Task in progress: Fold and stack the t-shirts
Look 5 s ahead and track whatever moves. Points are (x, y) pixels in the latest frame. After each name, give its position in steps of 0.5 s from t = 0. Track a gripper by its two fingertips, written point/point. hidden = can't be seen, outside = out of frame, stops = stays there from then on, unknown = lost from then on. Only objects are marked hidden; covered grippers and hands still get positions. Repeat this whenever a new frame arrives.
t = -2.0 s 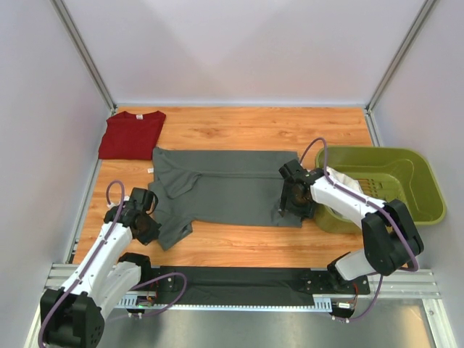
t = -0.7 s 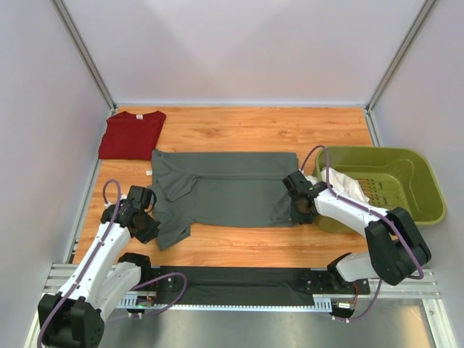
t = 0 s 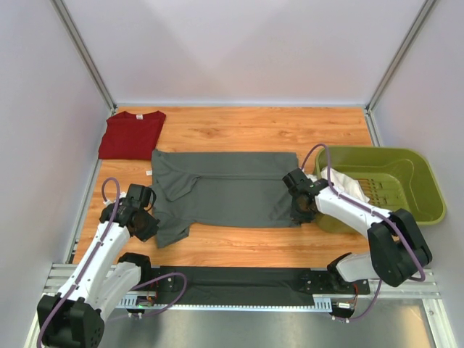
dark grey t-shirt: (220, 192) (221, 188) (223, 183) (225, 179) stops
robot's left gripper: (154, 233)/(154, 233) (151, 217)/(151, 217) (150, 200)/(150, 200) (151, 184)/(151, 184) (152, 172)/(152, 172) (155, 174)/(155, 174) (156, 172)/(156, 172) (153, 171)/(153, 171) (153, 166)/(153, 166) (156, 162)/(156, 162) (150, 155)/(162, 147)
robot's right gripper: (296, 221)/(299, 222) (292, 204)/(292, 204) (296, 184)/(297, 184) (302, 179)/(302, 179) (301, 174)/(301, 174) (300, 170)/(300, 170) (297, 169)/(297, 169) (297, 168)/(297, 168) (297, 165)/(297, 165) (293, 161)/(293, 161) (277, 151)/(293, 152)

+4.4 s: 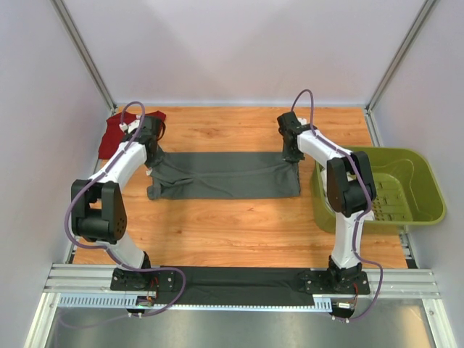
robot's left gripper: (156, 163)/(156, 163) (150, 154)/(162, 146) (162, 192)/(170, 182) (165, 191)/(171, 180) (168, 170)/(168, 170) (174, 153)/(174, 153) (163, 165)/(172, 156) (159, 198)/(166, 191) (155, 188)/(162, 185) (155, 193)/(162, 192) (159, 194)/(163, 193)
robot's right gripper: (293, 162)/(293, 162) (278, 152)/(294, 153) (254, 156)/(270, 156) (257, 157)/(270, 157) (261, 156)/(274, 156) (268, 156)/(280, 157) (267, 155)/(280, 156) (261, 168)/(269, 169) (279, 184)/(285, 184) (284, 185)/(285, 185) (284, 184)/(285, 184)

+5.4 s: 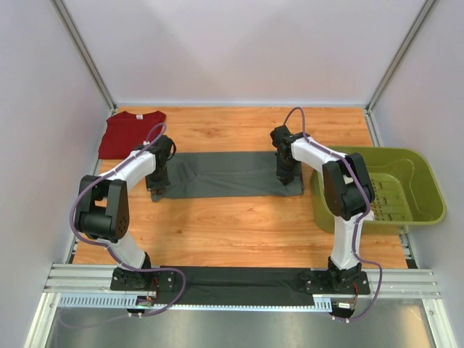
robot's left gripper: (157, 193)/(157, 193) (150, 193)/(150, 193) (145, 195)/(151, 195) (156, 212)/(164, 205) (152, 205)/(158, 201) (149, 202)/(149, 202) (141, 205)/(141, 205) (143, 189)/(150, 187) (174, 171)/(179, 166) (178, 187)/(182, 182) (172, 190)/(176, 185)
robot's right gripper: (285, 183)/(286, 184) (288, 183)/(288, 183) (288, 183)/(288, 183) (288, 182)/(288, 182) (288, 182)/(288, 182) (288, 182)/(288, 182) (288, 182)/(288, 182) (287, 182)/(287, 182) (277, 155)/(286, 156) (263, 159)/(280, 157) (259, 171)/(272, 164)

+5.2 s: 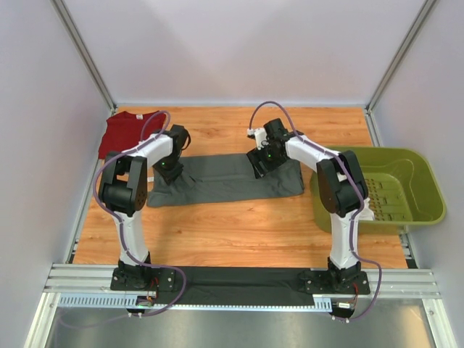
dark grey t-shirt: (225, 179) (225, 186) (232, 187) (240, 188) (239, 189) (235, 191) stops
robot's left gripper: (168, 184)/(172, 181) (169, 183)/(173, 181) (195, 168)/(197, 167) (218, 142)/(220, 141) (228, 137)/(231, 136) (230, 137)/(233, 136) (226, 139)/(235, 138) (186, 141)/(207, 136) (182, 225)/(199, 218) (185, 232)/(201, 225) (185, 235)/(201, 229)
robot's right gripper: (256, 177)/(269, 169) (255, 194)/(270, 184) (254, 208)/(270, 200) (249, 216)/(268, 213) (227, 219)/(247, 220) (222, 221)/(241, 228) (217, 205)/(243, 207) (250, 192)/(271, 192) (237, 239)/(251, 237) (234, 248)/(246, 246) (241, 248)/(248, 247)

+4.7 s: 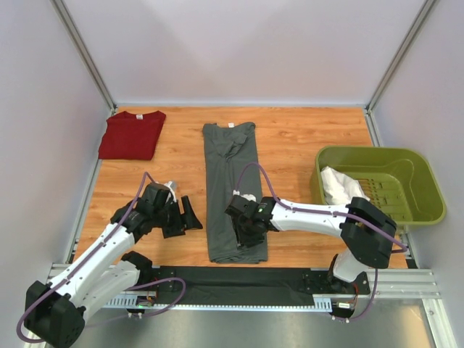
dark grey t-shirt: (234, 194) (234, 194) (234, 194) (235, 199) (235, 199) (235, 199) (235, 199) (235, 199) (235, 199) (233, 182) (232, 174)
robot's left gripper: (186, 233)/(202, 226) (185, 235)/(201, 229) (186, 235)/(202, 229) (186, 236)/(202, 231) (195, 253)/(212, 250) (201, 263)/(216, 258) (207, 265)/(220, 261) (210, 265)/(217, 262) (210, 262)/(210, 262) (205, 225)/(205, 225) (203, 189)/(203, 189)
robot's right gripper: (238, 248)/(247, 246) (245, 248)/(245, 248) (240, 252)/(240, 252) (244, 261)/(249, 260) (255, 237)/(272, 240) (264, 259)/(278, 263) (263, 260)/(273, 263) (262, 262)/(268, 264) (265, 263)/(265, 263) (255, 222)/(255, 222) (254, 187)/(255, 187)

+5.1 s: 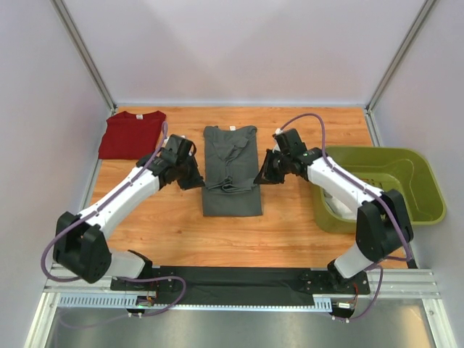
robot's left gripper: (204, 184)/(204, 184) (206, 173)/(206, 173) (209, 170)/(209, 170) (209, 172)/(210, 172) (199, 156)/(218, 145) (209, 187)/(224, 179) (215, 177)/(229, 169) (214, 162)/(226, 154) (210, 144)/(223, 137) (214, 172)/(226, 166) (212, 168)/(224, 162)
robot's right gripper: (254, 182)/(254, 182) (252, 171)/(252, 171) (254, 169)/(254, 169) (250, 166)/(257, 169) (246, 149)/(259, 156) (249, 179)/(249, 179) (241, 173)/(242, 173) (237, 154)/(241, 155) (246, 147)/(253, 148) (246, 171)/(250, 172) (243, 165)/(247, 166)

